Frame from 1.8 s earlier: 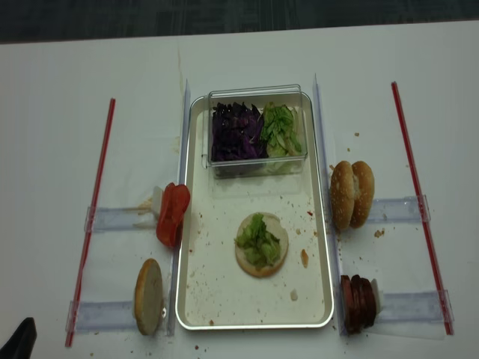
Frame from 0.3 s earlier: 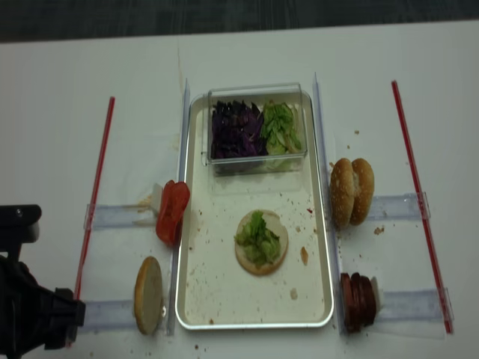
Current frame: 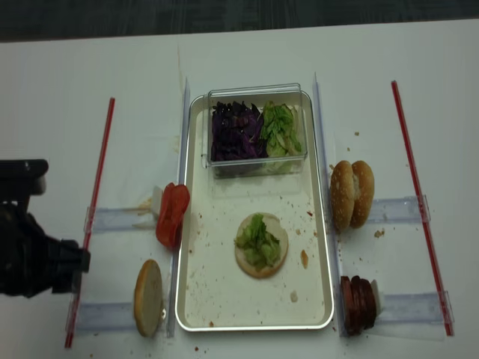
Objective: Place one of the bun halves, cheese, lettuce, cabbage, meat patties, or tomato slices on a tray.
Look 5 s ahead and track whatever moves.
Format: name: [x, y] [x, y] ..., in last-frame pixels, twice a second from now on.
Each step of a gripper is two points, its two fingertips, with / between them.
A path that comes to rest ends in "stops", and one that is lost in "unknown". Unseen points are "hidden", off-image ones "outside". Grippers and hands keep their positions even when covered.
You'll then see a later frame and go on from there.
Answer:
red tomato slices: [177, 215] [177, 215] [177, 215] [177, 215] [177, 215] [177, 215] [177, 215] [175, 215] [175, 215] [172, 206] [214, 213]
robot's left gripper: outside/[48, 272] [19, 203]/[63, 201] [39, 194]/[81, 194] [151, 201]/[190, 214] [174, 203]/[209, 215] [177, 224]/[203, 234] [172, 218]/[191, 226] [173, 216]/[179, 218] [175, 217]/[176, 218] [174, 195]/[176, 196] [234, 216]/[236, 216]

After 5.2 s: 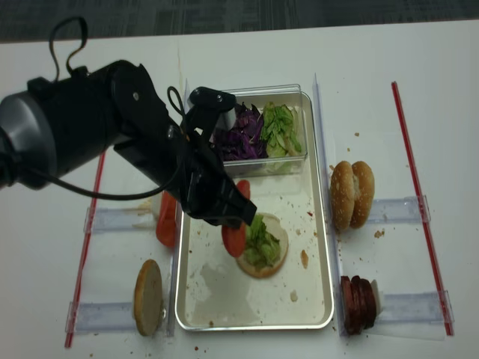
red tomato slices: [237, 219] [262, 222] [269, 235] [267, 238] [264, 236] [260, 232] [260, 235] stops
robot's left gripper: [269, 221]/[271, 222] [299, 227]/[300, 227] [304, 237]/[305, 237] [300, 238]/[301, 238] [292, 234]/[308, 236] [284, 230]/[301, 231] [285, 234]/[304, 235] [280, 238]/[301, 239] [276, 241]/[298, 243] [263, 224]/[285, 226] [261, 224]/[283, 226]

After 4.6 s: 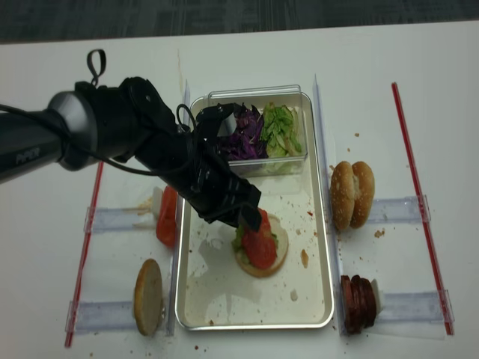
robot's left gripper: [262, 225]/[284, 227] [262, 218]/[285, 221] [240, 202]/[263, 209] [167, 196]/[191, 206] [88, 181]/[114, 182] [30, 199]/[58, 196] outside/[49, 231] outside/[31, 268] outside/[17, 290] outside outside

